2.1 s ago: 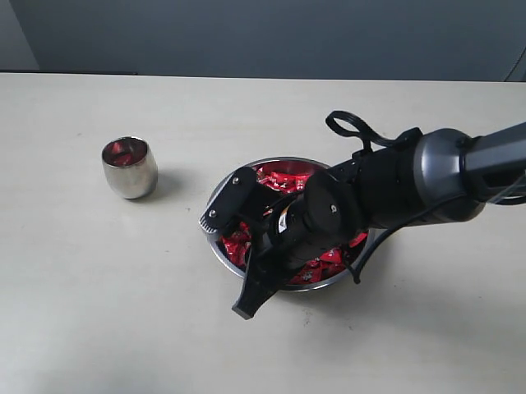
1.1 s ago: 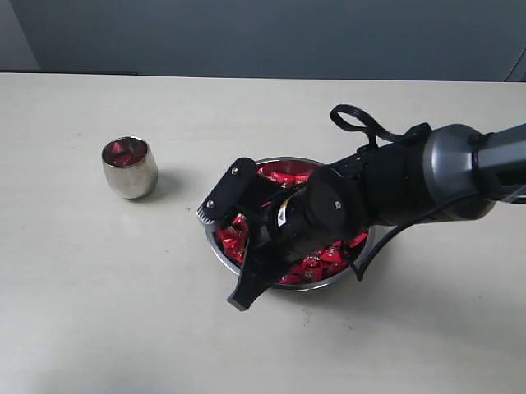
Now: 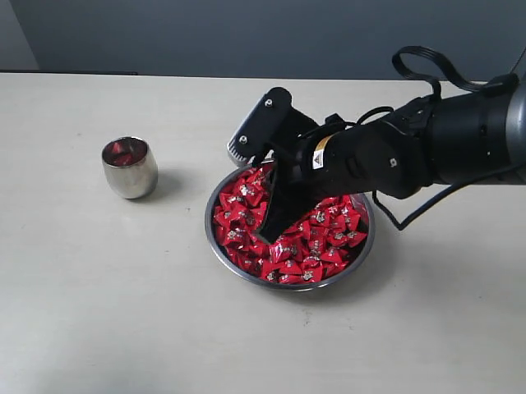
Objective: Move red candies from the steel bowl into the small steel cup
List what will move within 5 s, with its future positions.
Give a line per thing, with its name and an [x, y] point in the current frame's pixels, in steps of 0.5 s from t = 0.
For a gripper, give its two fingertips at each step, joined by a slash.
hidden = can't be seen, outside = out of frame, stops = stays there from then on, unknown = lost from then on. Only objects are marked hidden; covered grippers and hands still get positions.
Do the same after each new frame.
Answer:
red wrapped candy: hidden hidden hidden [191, 119] [133, 132] [114, 144] [118, 147] [119, 147] [117, 150] stops
robot's right gripper: [265, 189]/[265, 189] [277, 193]/[277, 193] [247, 147]/[247, 146] [199, 116]/[199, 115] [128, 131]/[128, 131] [110, 140]/[110, 140] [118, 135]/[118, 135] [122, 145]/[122, 145] [122, 146]/[122, 145] [115, 153]/[131, 132] [115, 148]/[134, 125]

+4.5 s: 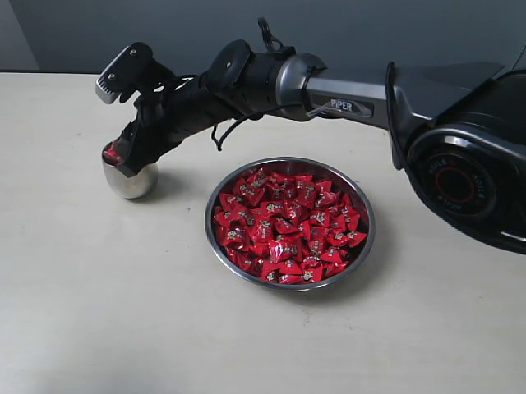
robot's right gripper: [115, 153]/[131, 132] [115, 148]/[134, 125] [119, 146]/[138, 123] [126, 154]/[142, 130] [164, 135]/[164, 135] [231, 147]/[231, 147] [295, 158]/[295, 158] [350, 179]/[350, 179] [350, 194]/[350, 194] [338, 189]/[338, 189] [296, 199]/[310, 191]

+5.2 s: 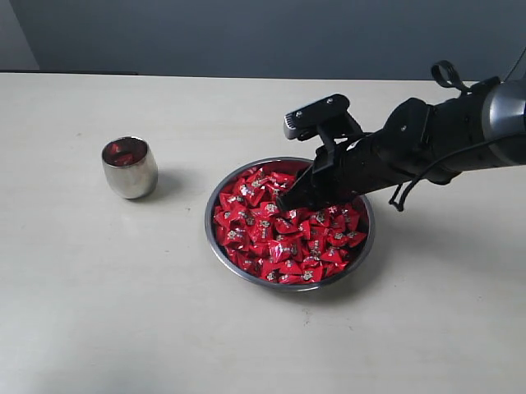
robot's right gripper: [292, 199]/[314, 187] [290, 209]/[312, 200] [287, 216]/[309, 207] [279, 214]/[302, 206] [279, 215]/[301, 206] [279, 215]/[301, 206] [280, 221]/[302, 212] [277, 223]/[299, 214] [277, 220]/[298, 212] [282, 218]/[292, 214] [281, 196]/[291, 192]

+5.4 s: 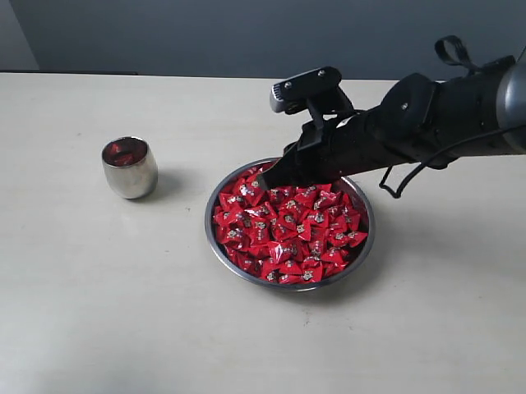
red wrapped candy: hidden [279, 109] [202, 111] [125, 113] [120, 119] [116, 124] [108, 131] [109, 133] [109, 134] hidden hidden
robot's right gripper: [279, 173]/[289, 168] [274, 121]/[284, 115] [202, 111]/[211, 103] [125, 123]/[132, 114] [117, 150]/[123, 142] [109, 144]/[116, 136] [108, 138]/[115, 130] [109, 140]/[115, 132] [109, 140]/[116, 132] [105, 143]/[123, 123] [124, 137]/[124, 137]

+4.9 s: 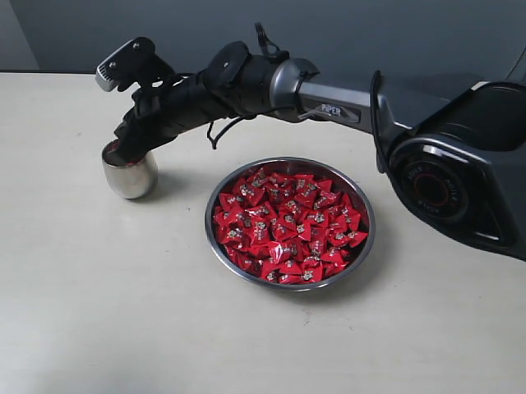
robot's right gripper: [118, 135]/[118, 135] [161, 139]/[161, 139] [293, 147]/[293, 146] [340, 187]/[340, 187] [335, 200]/[335, 200] [329, 199]/[331, 198] [309, 211]/[326, 202] [307, 217]/[324, 209] [320, 219]/[337, 212] [311, 218]/[327, 212] [310, 217]/[327, 212]

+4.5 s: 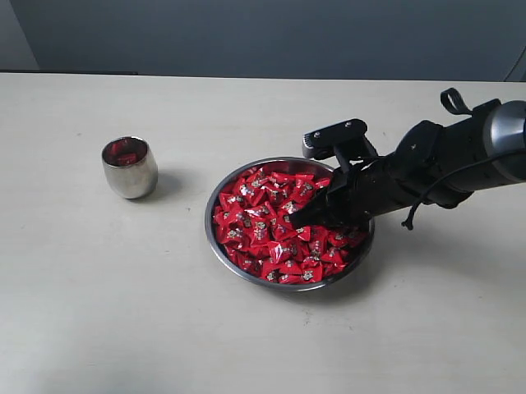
robot's right gripper: [311, 218]/[327, 212] [310, 217]/[327, 212] [300, 210]/[317, 204] [302, 223]/[318, 217] [293, 227]/[312, 221] [294, 222]/[306, 219] [293, 212]/[305, 209] [292, 191]/[304, 187] [298, 209]/[310, 204] [302, 215]/[313, 211] [298, 218]/[317, 210]

